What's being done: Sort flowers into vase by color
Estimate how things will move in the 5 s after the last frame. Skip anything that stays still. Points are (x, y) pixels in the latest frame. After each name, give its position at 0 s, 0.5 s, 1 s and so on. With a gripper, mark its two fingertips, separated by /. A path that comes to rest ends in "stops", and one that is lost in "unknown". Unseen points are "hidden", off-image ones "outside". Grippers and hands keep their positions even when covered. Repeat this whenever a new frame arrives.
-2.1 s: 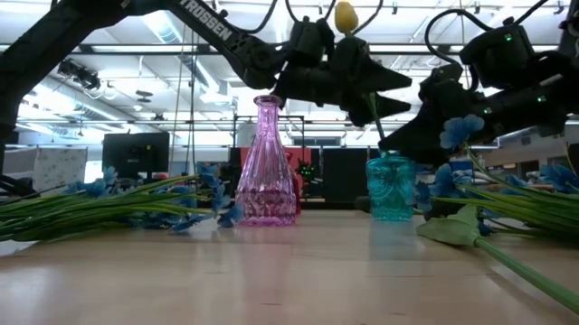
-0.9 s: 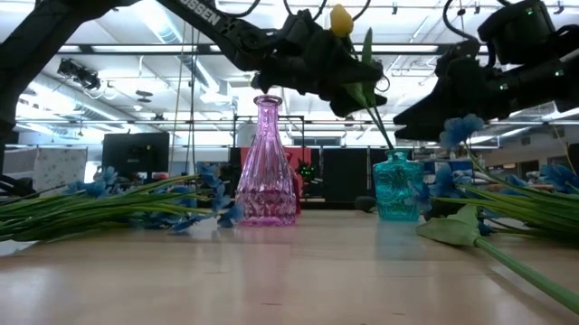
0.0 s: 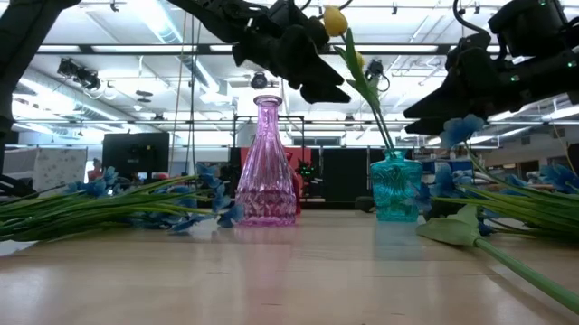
robot's left gripper: (351, 97)/(344, 80) (323, 61)/(317, 39) (262, 68)/(267, 36) (200, 131)/(226, 130) (181, 151)/(212, 152) (167, 180)/(203, 177) (142, 201)/(180, 204) (146, 206)/(183, 208) (156, 206)/(173, 207) (166, 206)/(178, 205) (178, 199)/(189, 198)
robot's right gripper: (403, 114)/(405, 129) (409, 115)/(414, 129) (415, 92)/(417, 108) (397, 97)/(393, 109) (395, 104)/(388, 113) (380, 99)/(373, 105) (384, 106)/(375, 113) (385, 107)/(375, 114) stops

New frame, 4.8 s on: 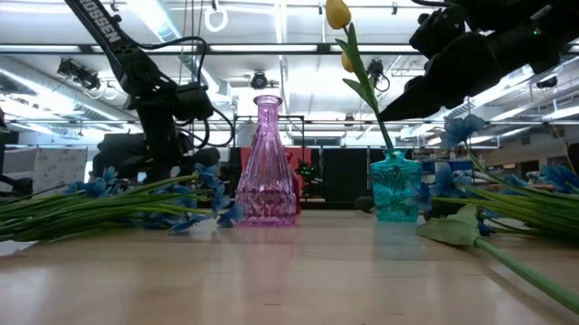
yellow tulip: hidden hidden hidden hidden hidden (195, 186) (229, 131) (264, 58) (292, 26) (319, 4) (369, 0)
robot's left gripper: (178, 200)/(189, 199) (177, 200)/(187, 199) (175, 202)/(186, 200) (179, 210)/(192, 209) (186, 210)/(188, 210) (210, 183)/(212, 182) (240, 130)/(241, 129) (282, 32)/(283, 31) outside outside outside
robot's right gripper: (387, 110)/(377, 118) (385, 106)/(376, 115) (385, 106)/(375, 114) (385, 106)/(376, 114) (385, 105)/(376, 115) (397, 88)/(386, 103) (410, 79)/(402, 93) (430, 36)/(412, 62) outside/(418, 8) outside outside

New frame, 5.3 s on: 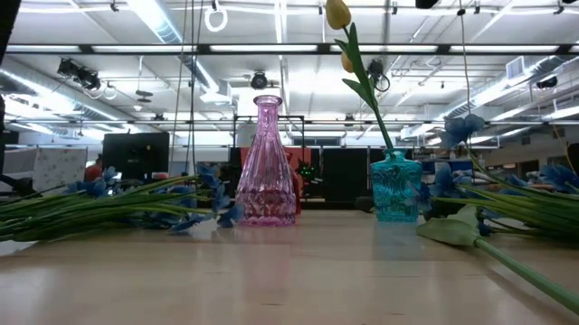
yellow tulip: (388, 0) (385, 0) (382, 3) (419, 9) (434, 11) (436, 11) (432, 11) (427, 7) (423, 7) (421, 9) (416, 14)
robot's left gripper: outside outside outside outside (389, 69)/(411, 47) (380, 85)/(384, 72) (349, 111)/(347, 102) (361, 76)/(359, 62) (360, 109)/(365, 100) (365, 139)/(369, 132) (368, 143)/(372, 138)

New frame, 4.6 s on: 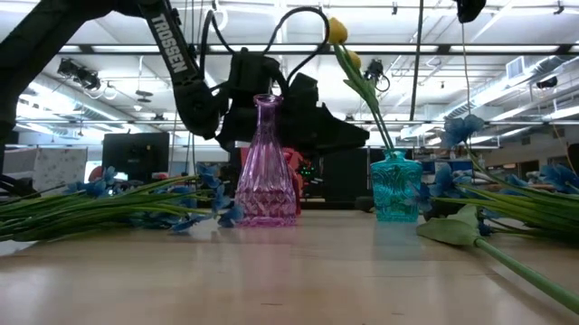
teal glass vase: (396, 187) (396, 187) (398, 187) (405, 186) (408, 186) (409, 186) (410, 186) (427, 186) (455, 185) stops
yellow tulip: (369, 101) (369, 101) (371, 101) (379, 100) (382, 100) (382, 100) (382, 99) (404, 97) (432, 101) stops
yellow tulip: (376, 117) (376, 117) (378, 117) (385, 116) (389, 116) (389, 116) (388, 116) (409, 113) (441, 111) (444, 112) (445, 112)
yellow tulip: (421, 9) (415, 15) (414, 17) (409, 25) (409, 34) (408, 50) (397, 72) (400, 92) (419, 92) (429, 87) (429, 87)
robot's left gripper: (366, 141)/(370, 135) (369, 143)/(375, 138) (367, 152)/(379, 144) (388, 167)/(402, 160) (390, 175)/(410, 172) (395, 176)/(418, 174) (410, 182)/(437, 181) (409, 188)/(435, 188) stops
robot's right gripper: outside outside outside (399, 4)/(399, 7) (399, 11)/(399, 13) (397, 31)/(397, 33) (385, 71)/(386, 72) (395, 101)/(396, 102) (400, 116)/(401, 119) (399, 113)/(400, 116) (394, 105)/(395, 108)

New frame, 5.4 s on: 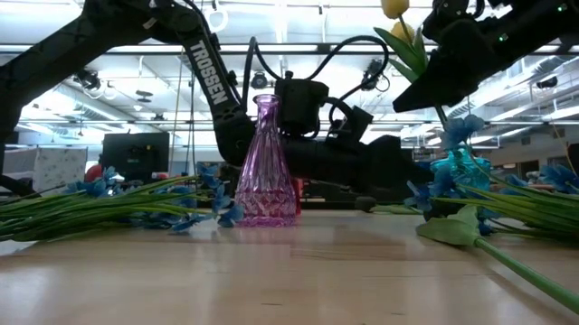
robot's left gripper: (406, 178)/(435, 176) (406, 178)/(435, 176) (405, 184)/(433, 183) (401, 187)/(429, 184) (402, 169)/(426, 162) (377, 134)/(396, 124) (335, 71)/(348, 54) (282, 40)/(293, 21) (266, 6)/outside (221, 12)/outside (204, 27)/outside
robot's right gripper: (393, 106)/(394, 110) (395, 108)/(397, 113) (406, 106)/(407, 112) (419, 89)/(416, 100) (439, 64)/(432, 79) (472, 12)/(451, 41) (479, 48)/(465, 75) (520, 116)/(511, 140) (576, 125)/(577, 144) outside outside

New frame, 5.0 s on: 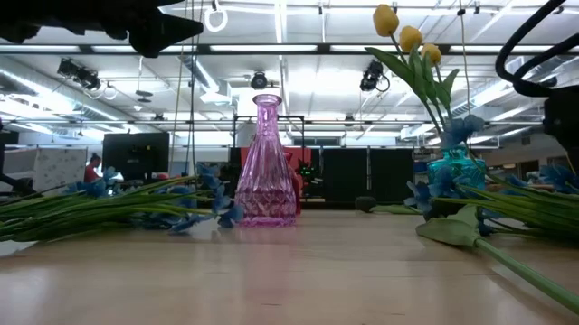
teal glass vase: (457, 186) (457, 186) (439, 186) (432, 188) stops
pink glass vase: (266, 168) (266, 168) (266, 168) (266, 168) (266, 168) (266, 168) (267, 168) (273, 168) (287, 168) (299, 169) (307, 168)
yellow tulip: (436, 104) (436, 104) (423, 109) stops
yellow tulip: (448, 113) (448, 113) (436, 117) stops
yellow tulip: (422, 95) (422, 95) (407, 103) (404, 107) stops
black tulip: (529, 218) (533, 206) (546, 137) (534, 90) hidden (271, 0) (275, 7) (280, 20) (285, 37) (289, 52) (294, 64)
robot's left gripper: (204, 27)/outside (204, 33)/outside (204, 40)/(187, 6) (202, 51)/(187, 14) (206, 112)/(196, 90) (234, 127)/(233, 104) (264, 148)/(272, 136) (273, 155)/(278, 148) (282, 146)/(288, 141) (296, 142)/(305, 130) (319, 170)/(335, 167)
robot's right gripper: outside outside outside (511, 66)/(511, 66) outside outside outside (281, 33)/(282, 35) (288, 60)/(289, 62) (289, 65)/(290, 67) (296, 81)/(297, 83)

